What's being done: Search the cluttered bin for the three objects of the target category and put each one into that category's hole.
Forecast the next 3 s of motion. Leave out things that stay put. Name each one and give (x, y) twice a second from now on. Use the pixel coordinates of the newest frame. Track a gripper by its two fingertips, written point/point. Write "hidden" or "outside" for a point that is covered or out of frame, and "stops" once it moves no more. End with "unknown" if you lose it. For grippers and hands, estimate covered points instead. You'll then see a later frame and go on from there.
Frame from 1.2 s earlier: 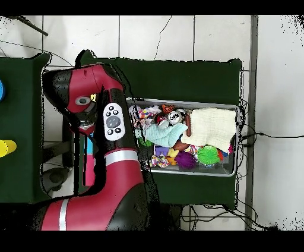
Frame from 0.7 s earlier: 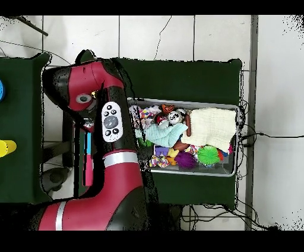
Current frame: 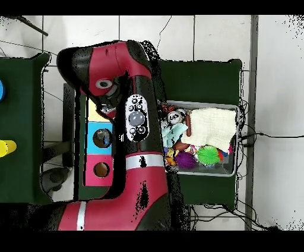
gripper: (120, 123)/(126, 115) (140, 111)/(147, 103) (166, 99)/(171, 91) (181, 86)/(184, 77) (189, 80)/(191, 70) (178, 83)/(181, 75) (149, 79)/(150, 70)

